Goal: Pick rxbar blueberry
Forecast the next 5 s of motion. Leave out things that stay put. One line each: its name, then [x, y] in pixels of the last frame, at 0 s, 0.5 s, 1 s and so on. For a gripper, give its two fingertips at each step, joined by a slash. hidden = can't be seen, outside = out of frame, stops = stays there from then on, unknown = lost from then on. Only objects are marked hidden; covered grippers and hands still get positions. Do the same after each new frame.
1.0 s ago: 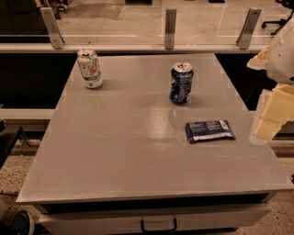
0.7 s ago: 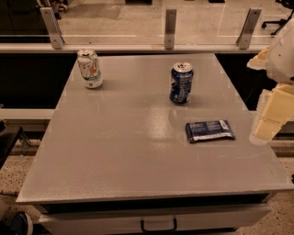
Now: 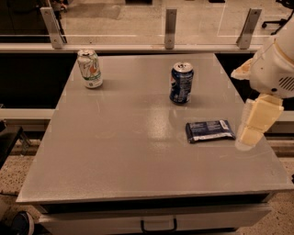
dark blue RXBAR blueberry bar: [210, 131] [210, 131] [210, 131] [210, 131] [210, 131] [210, 132] [210, 134] [209, 135] [209, 135] [207, 125] [208, 115]
robot gripper: [243, 147]/[232, 75] [234, 150]/[224, 83] [226, 153]/[215, 90] [224, 153]/[214, 95] [222, 153]/[212, 100] [219, 152]/[211, 107] [214, 146]/[208, 117] [210, 143]/[207, 124] [209, 143]/[206, 124] [209, 132]/[205, 114] [210, 122]/[206, 104]

